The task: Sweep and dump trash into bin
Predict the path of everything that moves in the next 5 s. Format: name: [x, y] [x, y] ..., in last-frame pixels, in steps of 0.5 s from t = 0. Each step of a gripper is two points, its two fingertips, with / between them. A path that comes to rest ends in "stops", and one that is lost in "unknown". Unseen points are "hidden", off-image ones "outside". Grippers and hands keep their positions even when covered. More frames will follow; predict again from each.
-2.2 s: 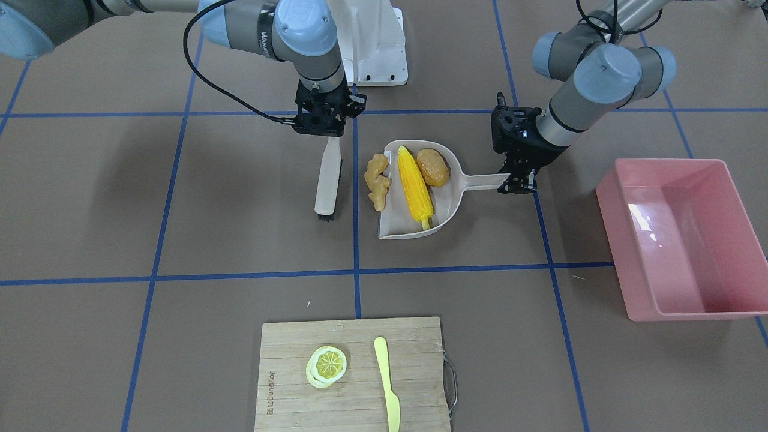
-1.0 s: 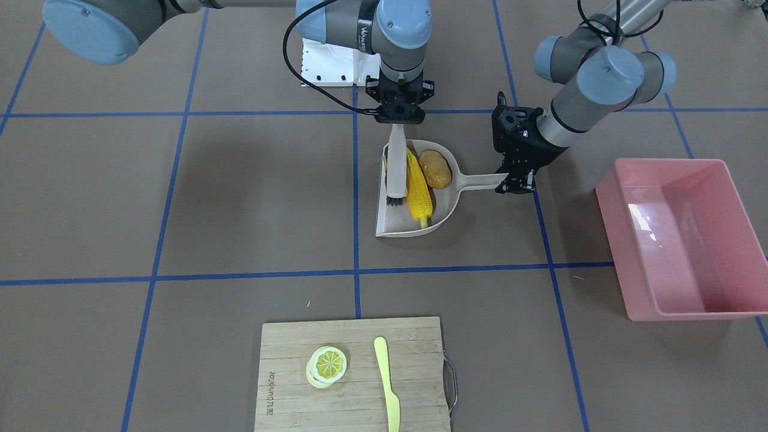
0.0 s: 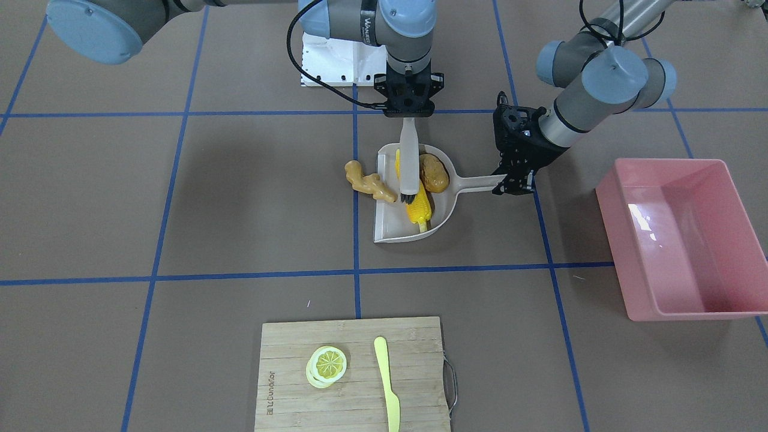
white hand brush: [409, 152] [370, 150] [331, 147] [308, 148] [327, 160] [346, 172] [358, 181] [353, 184] [352, 186] [371, 187] [389, 186]
tan ginger root: [370, 182] [369, 183] [369, 183] [369, 185] [371, 190] [373, 194] [374, 198] [373, 199] [372, 199] [385, 200] [398, 202]
robot's right gripper: [411, 106]/[399, 105] [362, 101]/[350, 100] [322, 98]/[311, 97] [320, 100]/[309, 99] [344, 109]/[333, 108] [363, 123]/[353, 123] [370, 136]/[358, 136] [361, 134]/[349, 133] [372, 140]/[361, 140] [392, 136]/[381, 136] [392, 135]/[381, 135]

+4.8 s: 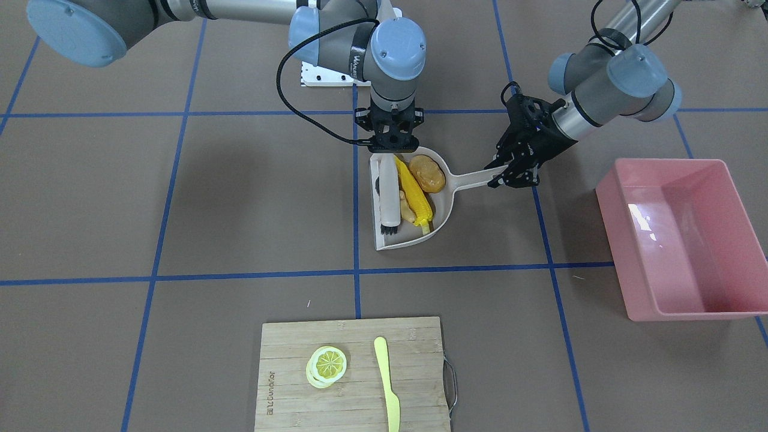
white hand brush: [389, 187] [390, 184] [390, 181] [391, 178] [391, 175] [392, 171] [392, 167] [378, 170] [364, 173] [346, 174] [325, 175]
tan ginger root: [398, 202] [396, 202] [394, 202] [392, 202] [391, 202] [388, 206] [384, 211] stops
robot's left gripper: [487, 183]/[487, 182] [484, 181]/[484, 180] [484, 181]/[483, 180] [483, 181]/[483, 180] [482, 180]/[482, 179] [482, 180]/[482, 179] [483, 182]/[483, 181] [484, 183]/[483, 180] [487, 186]/[484, 176] [493, 193]/[483, 170] [501, 198]/[484, 164]
robot's right gripper: [394, 135]/[383, 135] [390, 135]/[379, 135] [389, 135]/[379, 135] [396, 127]/[385, 128] [396, 126]/[385, 126] [397, 120]/[386, 120] [397, 118]/[385, 118] [398, 113]/[386, 113] [370, 117]/[357, 117] [336, 123]/[324, 123] [320, 126]/[307, 126]

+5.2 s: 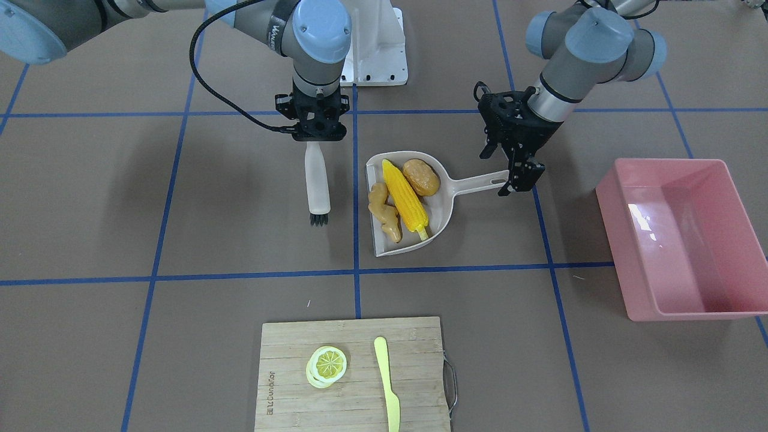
white hand brush: [317, 175] [316, 174] [316, 172] [316, 172] [316, 172] [316, 172] [317, 172] [316, 172] [316, 172] [316, 172] [278, 157]
white dustpan: [420, 200] [420, 200] [420, 200] [420, 200] [420, 200] [420, 200] [420, 200] [422, 200] [424, 199] [425, 199] [443, 210]
yellow corn cob: [406, 200] [406, 200] [406, 200] [406, 200] [406, 200] [406, 200] [406, 199] [408, 198] [410, 198] [410, 198] [430, 207]
brown potato: [420, 178] [420, 178] [420, 178] [420, 178] [420, 177] [420, 177] [420, 176] [421, 175] [422, 174] [422, 173] [439, 180]
tan ginger root: [384, 212] [384, 212] [384, 212] [384, 212] [384, 212] [385, 212] [385, 212] [387, 212] [389, 213] [391, 214] [413, 225]
robot's left gripper: [500, 198]/[483, 163] [494, 196]/[480, 161] [489, 196]/[476, 163] [490, 202]/[479, 170] [489, 200]/[481, 177] [486, 194]/[483, 184] [487, 190]/[485, 185] [489, 185]/[488, 184] [489, 181]/[489, 180] [489, 178]/[489, 177] [485, 176]/[484, 175]
robot's right gripper: [318, 125]/[306, 125] [314, 124]/[303, 124] [312, 123]/[301, 124] [311, 124]/[300, 124] [311, 123]/[300, 124] [311, 123]/[300, 123] [312, 124]/[301, 124] [312, 123]/[300, 124] [311, 123]/[299, 124] [310, 123]/[299, 124] [300, 109]/[288, 109]

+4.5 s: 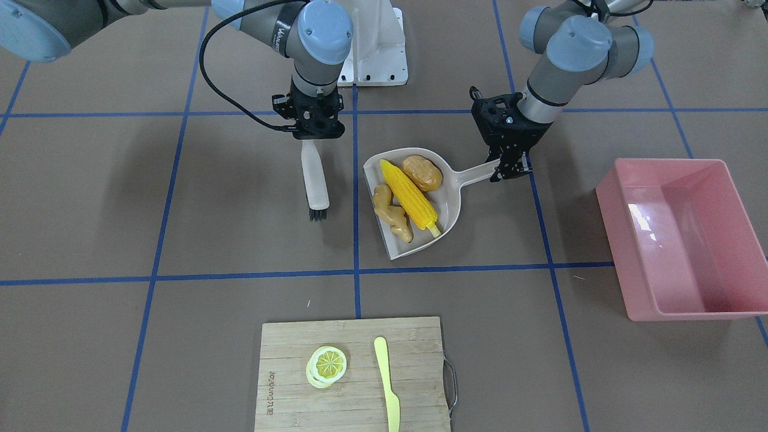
white hand brush: [316, 172] [278, 157] [240, 143] [177, 150] [110, 162] [96, 174] [87, 186] [91, 189] [100, 188] [108, 187] [108, 187]
white dustpan: [425, 199] [443, 210] [461, 220] [525, 223] [599, 223] [651, 214] [701, 203] [723, 202] [735, 203] [746, 205] [749, 204]
yellow corn cob: [410, 198] [430, 207] [450, 217] [515, 219] [590, 221] [645, 210] [697, 198] [718, 195] [726, 196] [734, 197] [697, 222]
brown potato: [422, 173] [439, 180] [456, 188] [516, 189] [585, 188] [638, 178] [689, 166] [711, 164] [723, 166] [734, 168] [701, 186]
tan ginger root: [391, 214] [413, 225] [434, 236] [503, 241] [583, 244] [637, 234] [689, 222] [710, 220] [721, 221] [731, 223] [711, 254]
robot's left gripper: [489, 178]/[489, 177] [485, 176]/[484, 175] [528, 187]/[527, 186] [594, 194]/[593, 194] [656, 176]/[655, 175] [719, 152]/[717, 151] outside outside outside outside outside
robot's right gripper: [310, 123]/[299, 124] [299, 109]/[287, 109] [249, 92]/[235, 92] [182, 93]/[168, 93] [130, 106]/[114, 106] [103, 119]/[90, 120] [103, 142]/[91, 142] [112, 146]/[101, 147] [121, 148]/[110, 148] [128, 150]/[97, 153] [99, 172]/[54, 174]

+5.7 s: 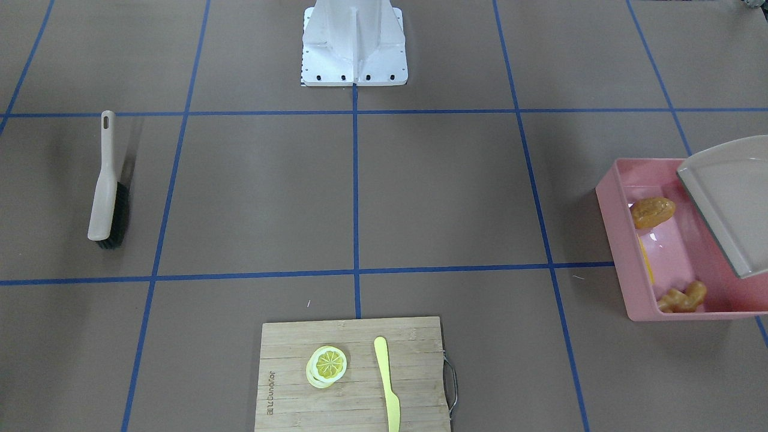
white dustpan: [754, 203] [647, 196] [548, 185] [449, 174] [437, 175] [427, 177] [418, 179] stops
robot's left gripper: outside outside [599, 181]/[599, 179] [528, 176]/[528, 174] [512, 175]/[512, 174] [499, 185]/[498, 184] [484, 179]/[484, 178] [482, 189]/[482, 173] [509, 201]/[503, 164] [658, 209]/[626, 173] [752, 184]/[707, 160]

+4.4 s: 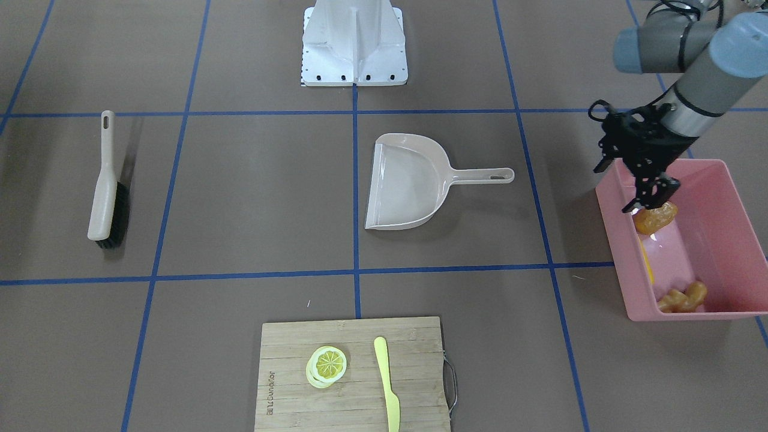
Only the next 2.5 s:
robot's left gripper: [617, 213]/[592, 176] [735, 192]/[693, 163] outside/[724, 156] outside/[743, 145] outside/[749, 137] outside

